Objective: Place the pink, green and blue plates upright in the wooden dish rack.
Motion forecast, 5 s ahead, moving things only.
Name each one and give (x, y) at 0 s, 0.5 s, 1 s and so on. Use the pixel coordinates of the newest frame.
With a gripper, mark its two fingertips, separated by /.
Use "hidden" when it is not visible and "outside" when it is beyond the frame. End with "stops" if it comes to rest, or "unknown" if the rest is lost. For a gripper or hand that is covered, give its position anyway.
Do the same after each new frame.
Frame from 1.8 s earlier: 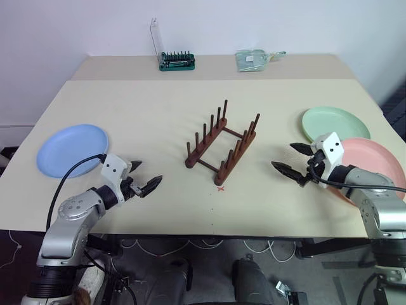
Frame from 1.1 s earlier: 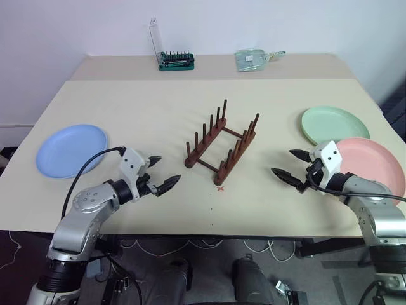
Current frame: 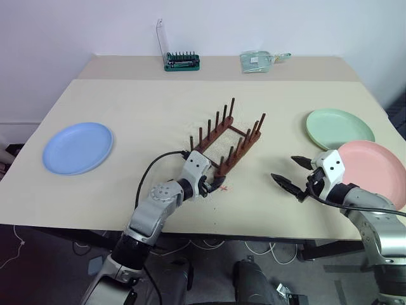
wooden dish rack: (226, 143) (225, 144) (246, 156) (249, 158) (250, 155) (247, 149) (242, 140) (240, 135) stops
pink plate: (371, 177) (371, 177) (371, 177) (371, 177) (371, 177) (368, 175) (364, 171) (362, 169) (367, 171) (372, 123) (328, 77)
green plate: (340, 131) (340, 131) (340, 131) (339, 131) (339, 131) (336, 130) (332, 129) (330, 128) (334, 126) (331, 126) (326, 127)
blue plate: (77, 149) (77, 149) (77, 149) (75, 149) (77, 149) (75, 150) (70, 153) stops
left gripper: (216, 171)/(226, 177) (209, 172)/(213, 177) (216, 175)/(219, 185) (207, 169)/(214, 194) (215, 178)/(218, 187) (208, 181)/(210, 183) (192, 180)/(194, 182) (173, 183)/(174, 185) (188, 180)/(190, 183) (197, 176)/(199, 179) (197, 171)/(199, 174)
right gripper: (270, 173)/(291, 157) (266, 181)/(285, 163) (265, 197)/(283, 178) (268, 193)/(286, 176) (272, 183)/(279, 176) (278, 177)/(281, 173) (284, 174)/(291, 168) (303, 176)/(317, 164) (328, 180)/(335, 170) (341, 145)/(346, 139) (310, 91)/(315, 88)

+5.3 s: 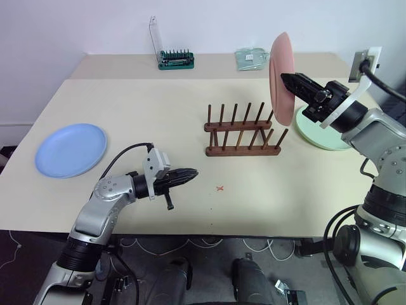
pink plate: (282, 79) (280, 86) (280, 94) (278, 101) (277, 108) (276, 109) (274, 109) stops
green plate: (327, 128) (327, 128) (326, 126) (326, 125) (325, 124) (350, 96) (352, 17) (249, 54) (240, 87) (242, 94) (243, 109)
right gripper: (280, 75)/(283, 74) (282, 77)/(285, 75) (290, 93)/(293, 90) (301, 117)/(303, 111) (311, 140)/(313, 133) (322, 120)/(326, 114) (321, 31)/(328, 26) (253, 57)/(261, 53) (242, 80)/(246, 78) stops

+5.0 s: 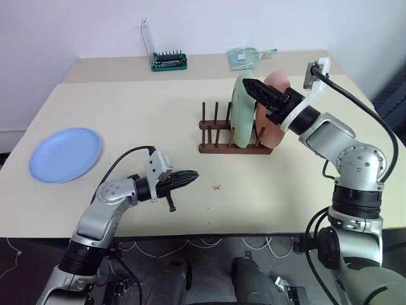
wooden dish rack: (236, 132) (233, 132) (235, 132) (235, 132) (235, 132) (232, 132) (232, 132) (231, 132) (230, 131) (227, 131) (225, 130)
pink plate: (273, 109) (270, 109) (273, 109) (273, 109) (274, 110) (270, 109) (270, 109) (269, 109) (266, 109) (262, 108) (260, 107)
green plate: (243, 109) (240, 109) (242, 109) (242, 109) (242, 109) (239, 109) (239, 109) (239, 109) (236, 108) (233, 108) (231, 108)
blue plate: (65, 155) (62, 156) (63, 154) (67, 153) (93, 129) (154, 61) (176, 64) (175, 68) (172, 62) (189, 79) (198, 96)
left gripper: (197, 172)/(199, 175) (157, 159)/(165, 167) (66, 141)/(62, 159) (45, 163)/(44, 173) (55, 131)/(53, 136) (111, 56)/(107, 59) (133, 55)/(125, 59) (117, 48)/(94, 57) (88, 82)/(58, 87) (146, 143)/(121, 133) (152, 148)/(128, 137)
right gripper: (242, 81)/(246, 79) (235, 81)/(259, 52) (207, 117)/(219, 81) (200, 126)/(210, 91) (200, 129)/(208, 95) (187, 125)/(191, 94) (183, 125)/(181, 107) (177, 116)/(175, 110) (167, 97)/(173, 92) (180, 86)/(193, 84) (189, 92)/(200, 91)

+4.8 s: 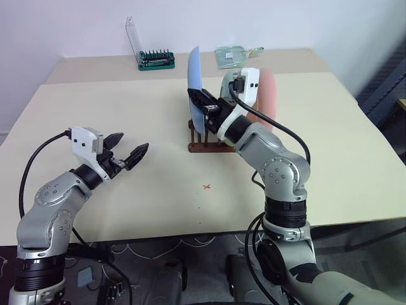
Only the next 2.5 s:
blue plate: (196, 91) (200, 103) (198, 105) (199, 107) (202, 108) (204, 109)
left gripper: (149, 143)/(124, 133) (156, 155)/(133, 143) (160, 160)/(138, 146) (160, 168)/(140, 155) (158, 169)/(138, 156) (155, 168)/(134, 154)
right gripper: (188, 90)/(199, 89) (192, 94)/(202, 94) (188, 91)/(204, 86) (229, 83)/(245, 70) (269, 119)/(283, 105) (298, 156)/(311, 144)

